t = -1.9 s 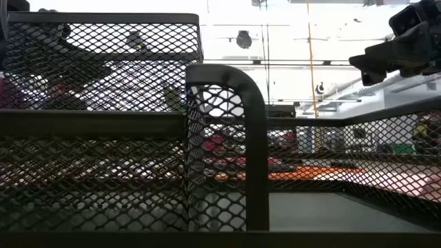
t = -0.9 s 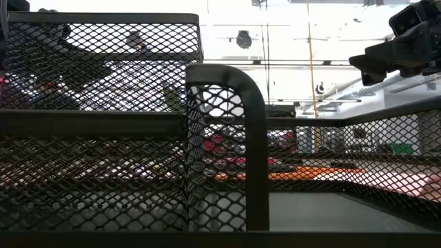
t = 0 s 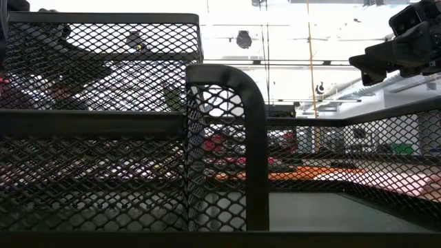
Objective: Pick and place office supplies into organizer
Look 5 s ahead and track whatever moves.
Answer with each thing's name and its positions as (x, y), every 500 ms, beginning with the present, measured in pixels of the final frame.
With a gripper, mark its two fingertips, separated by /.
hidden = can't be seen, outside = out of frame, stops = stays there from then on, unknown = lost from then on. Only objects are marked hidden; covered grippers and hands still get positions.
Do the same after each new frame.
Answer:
robot's left gripper: (114, 72)/(106, 62) (114, 72)/(106, 62) (115, 60)/(108, 45) (114, 49)/(106, 29) (116, 53)/(114, 36) (116, 78)/(117, 64) (115, 86)/(117, 72) (115, 87)/(118, 72) (115, 87)/(117, 72) (115, 88)/(117, 73) (116, 97)/(118, 83)
robot's right gripper: (366, 49)/(351, 58) (364, 40)/(351, 51) (357, 14)/(346, 29) (339, 69)/(334, 81) (321, 50)/(316, 62) (314, 50)/(303, 60) (337, 80)/(322, 84) (355, 128)/(339, 126) (361, 117)/(344, 119) (358, 129)/(332, 130) (358, 158)/(331, 155)

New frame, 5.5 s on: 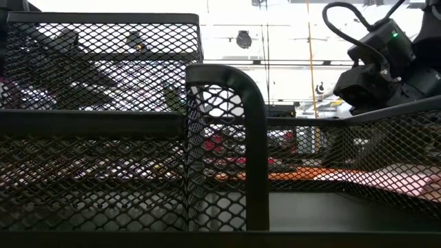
black binder clip: (342, 163) (342, 163) (342, 162) (335, 144) (334, 95) (331, 44) (316, 10) hidden (229, 1) (229, 3) (226, 13)
robot's right gripper: (354, 175)/(328, 170) (355, 178)/(333, 174) (349, 173)/(332, 171) (332, 150)/(317, 150) (332, 56)/(312, 71) outside/(316, 2) outside outside outside outside outside

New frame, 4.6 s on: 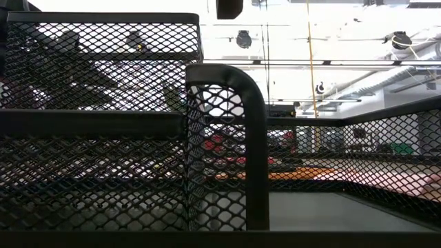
black binder clip: (229, 3) (217, 14) (159, 49) (119, 124) (80, 198) (77, 203) stops
black mesh desk organizer: (227, 148) (226, 148) (221, 148) (213, 149) (204, 149) stops
robot's left gripper: (115, 100)/(119, 87) (115, 100)/(119, 88) (115, 100)/(119, 88) (115, 100)/(119, 88) (116, 100)/(119, 87) (115, 101)/(119, 88) (115, 101)/(118, 88) (115, 105)/(118, 92) (114, 114)/(119, 103) (115, 112)/(120, 100) (113, 115)/(118, 104)
robot's right gripper: outside outside outside/(75, 21) outside/(74, 28) outside outside (316, 16)/(303, 32) outside/(434, 93) outside outside outside

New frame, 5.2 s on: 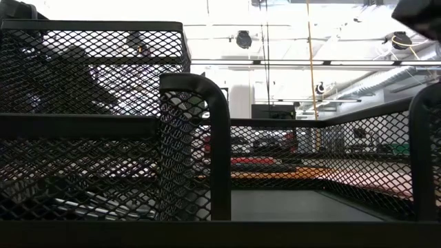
pink sticky note pad: (382, 180) (382, 180) (382, 180) (379, 177) (360, 158) (341, 140) (333, 89) (336, 28) (341, 23) (332, 42) (310, 61)
robot's right gripper: outside/(436, 123) outside/(417, 146) outside/(408, 151) (421, 183)/(394, 162) (384, 183)/(383, 182) (366, 124)/(365, 124) (354, 64)/(354, 64) outside outside outside (338, 17)/(338, 17)

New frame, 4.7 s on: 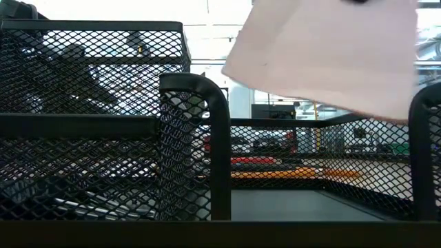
pink sticky note pad: (325, 47) (300, 70) (288, 100) (291, 151) (293, 202) stops
robot's right gripper: (353, 3)/(353, 3) (324, 32)/(324, 32) (332, 65)/(332, 65) (314, 48)/(289, 86) (310, 10)/(279, 50) (298, 78)/(290, 79) (339, 71)/(330, 76) (375, 84)/(365, 99) (343, 92)/(338, 105) (345, 106)/(346, 110) (338, 157)/(339, 155)

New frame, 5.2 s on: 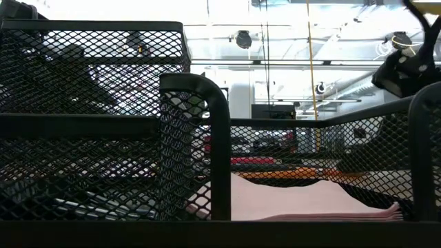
orange pencil: (295, 172) (295, 172) (295, 172) (291, 163) (284, 128) (262, 78) (232, 53) (214, 35) (212, 33) stops
robot's left gripper: (113, 117)/(118, 105) (113, 117)/(118, 105) (113, 117)/(118, 105) (113, 117)/(118, 105) (117, 109)/(121, 94) (125, 68)/(122, 48) (124, 41)/(119, 19) (146, 35)/(144, 13) (186, 33)/(188, 11) (193, 35)/(196, 13) (194, 24)/(195, 20)
robot's right gripper: (341, 163)/(343, 161) (340, 176)/(343, 173) (343, 177)/(343, 177) (337, 170)/(337, 169) (324, 127)/(324, 127) (295, 64)/(295, 65) (255, 47)/(255, 48) (239, 41)/(240, 41) (238, 38)/(238, 39) stops

